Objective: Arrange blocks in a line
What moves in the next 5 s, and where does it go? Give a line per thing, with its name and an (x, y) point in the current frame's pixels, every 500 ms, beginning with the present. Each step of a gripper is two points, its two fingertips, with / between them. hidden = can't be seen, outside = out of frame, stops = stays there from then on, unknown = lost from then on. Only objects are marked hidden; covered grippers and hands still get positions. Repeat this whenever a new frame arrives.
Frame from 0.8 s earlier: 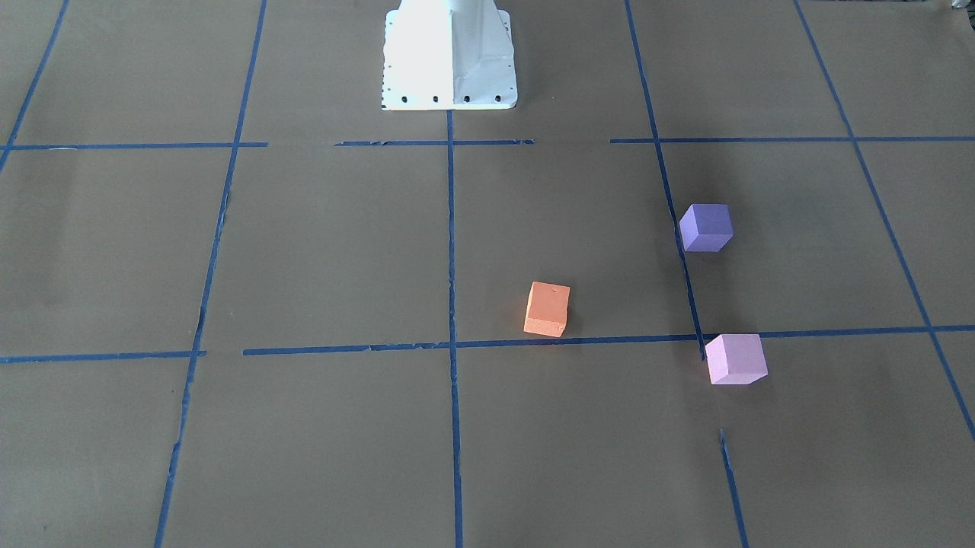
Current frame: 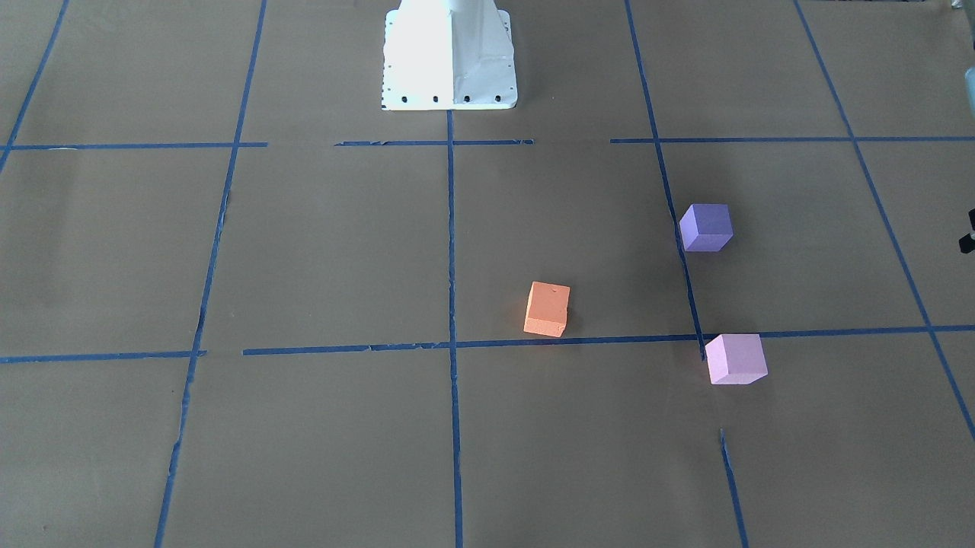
orange block: (547, 309) (547, 309) (547, 309) (547, 309) (547, 309) (547, 309) (593, 305) (658, 300) (695, 295) (704, 292) (713, 289)
robot's left gripper: outside/(964, 249) (880, 294)/(817, 275) (680, 304)/(621, 288) (603, 309)/(547, 298) (580, 317)/(525, 309) (579, 317)/(526, 310) (564, 312)/(532, 307) (639, 303)/(608, 300) (735, 297)/(705, 296) (745, 294)/(715, 293) (735, 290)/(704, 289)

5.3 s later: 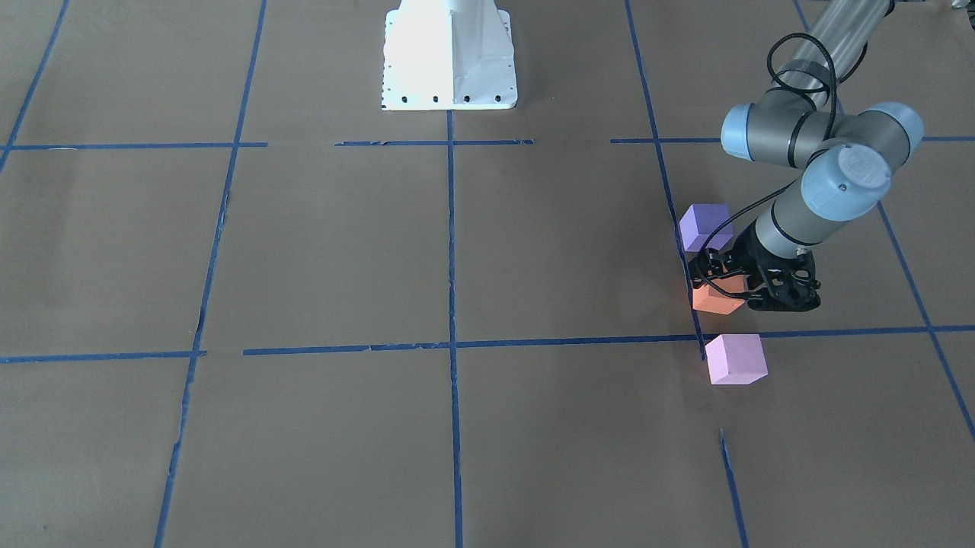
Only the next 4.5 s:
robot's left gripper: (744, 288)/(695, 286) (811, 295)/(754, 291) outside/(962, 267) outside outside stops

